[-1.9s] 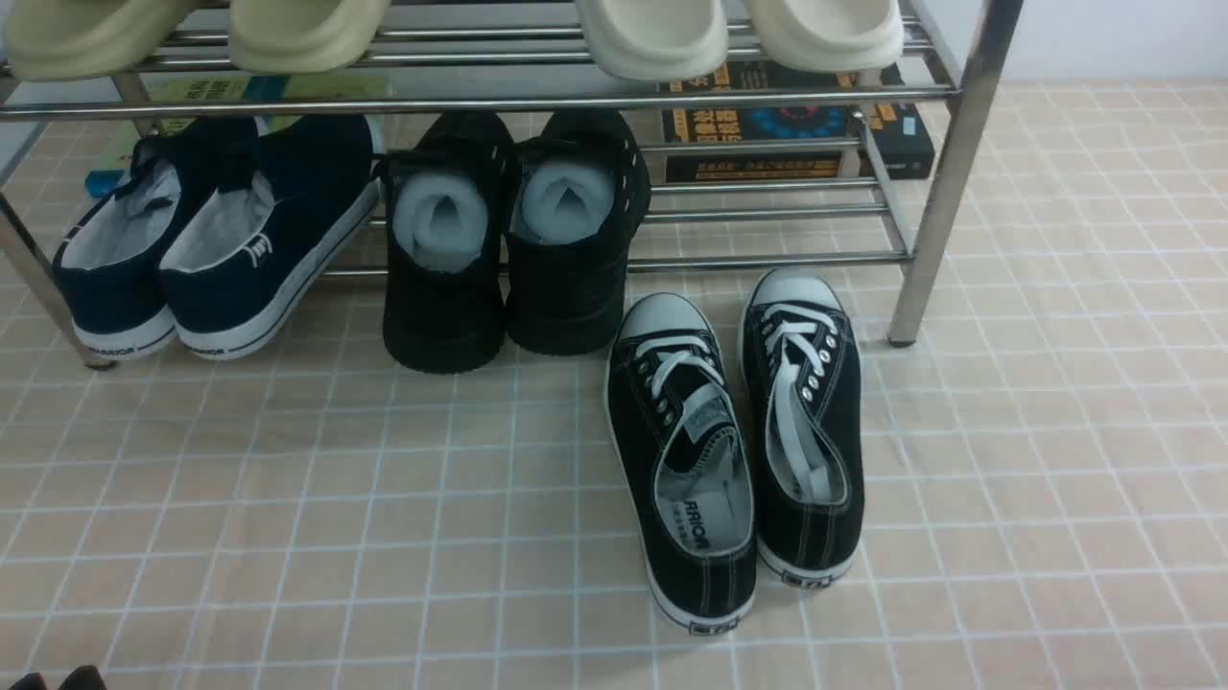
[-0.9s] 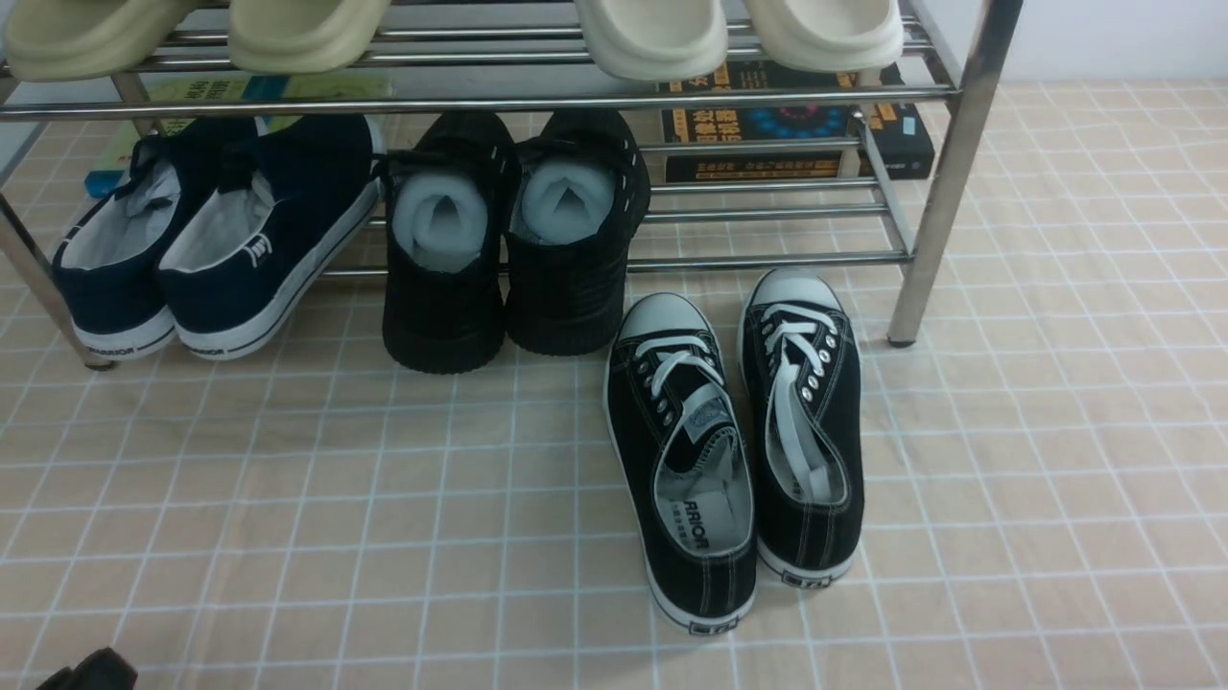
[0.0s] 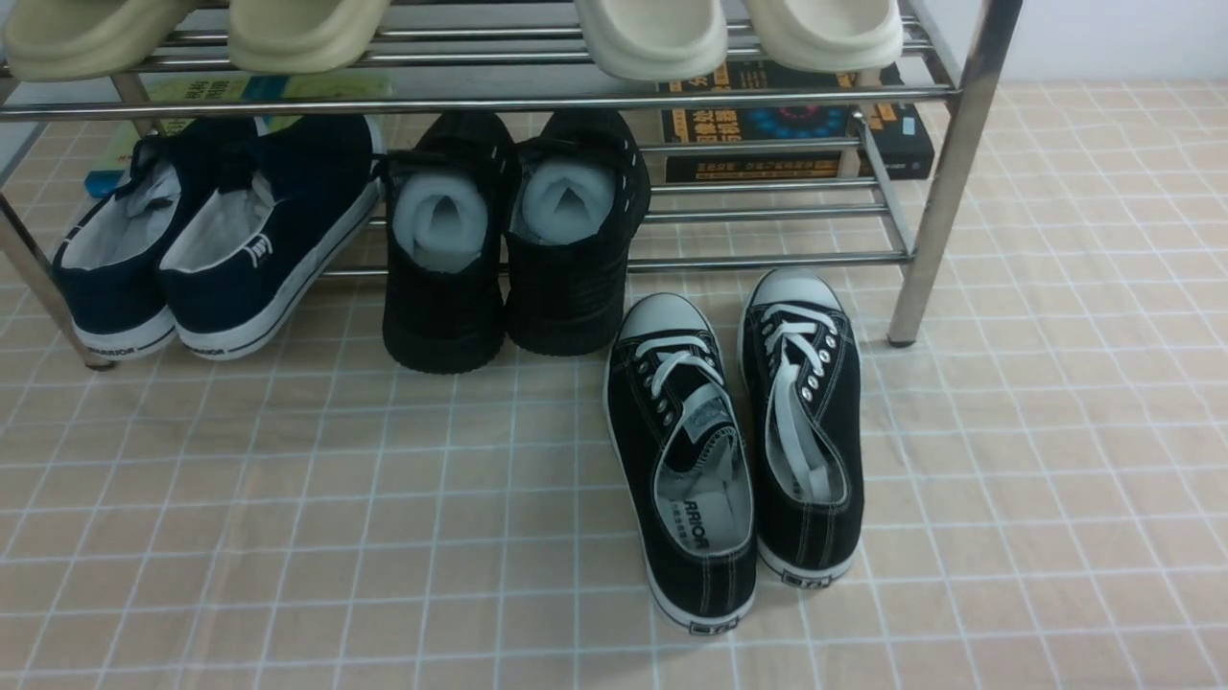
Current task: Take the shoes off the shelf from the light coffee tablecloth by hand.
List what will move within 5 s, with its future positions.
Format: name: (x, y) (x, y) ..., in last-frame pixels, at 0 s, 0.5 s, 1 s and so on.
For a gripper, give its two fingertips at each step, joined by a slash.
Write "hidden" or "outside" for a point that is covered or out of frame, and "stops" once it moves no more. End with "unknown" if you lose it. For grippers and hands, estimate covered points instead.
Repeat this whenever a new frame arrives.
navy slip-on shoe: (138, 240) (138, 240) (138, 240) (138, 240) (138, 240) (143, 244) (102, 325) (49, 425) (67, 492) (78, 518) (79, 521)
robot's left gripper: outside (88, 454)/(88, 454) outside outside/(5, 236) (24, 241)/(77, 215) (72, 269)/(83, 263) outside outside outside outside (40, 285)/(83, 252)

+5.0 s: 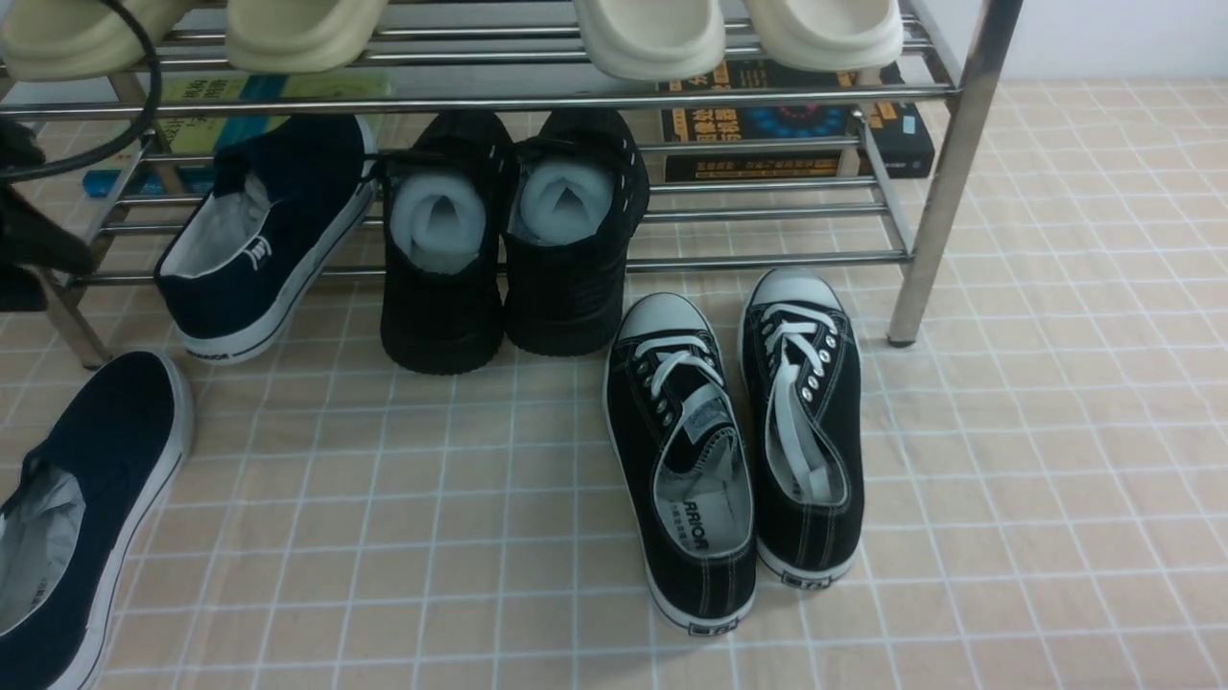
navy slip-on shoe: (269, 236) (269, 236) (271, 240) (256, 317) (241, 395) (235, 455) (231, 510) (230, 524) stops
robot's left gripper: (40, 285)/(83, 252) (150, 251)/(211, 222) (193, 277)/(199, 275) (111, 366)/(117, 364) (144, 500)/(150, 497) (124, 561)/(130, 558) (130, 595)/(138, 591) (19, 493)/(92, 469) (50, 564)/(50, 564) (111, 610)/(112, 610) (28, 595)/(33, 595)

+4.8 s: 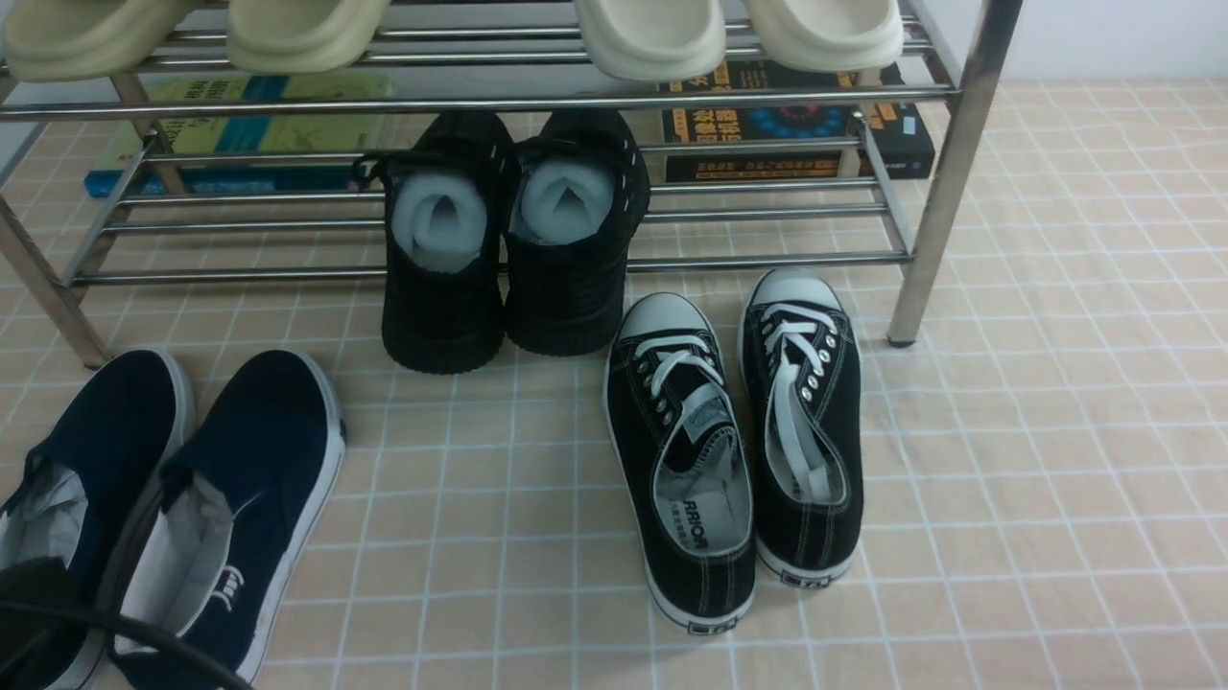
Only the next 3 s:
robot's left gripper: (58, 580)/(61, 580) (42, 665)/(48, 665) outside outside outside outside outside

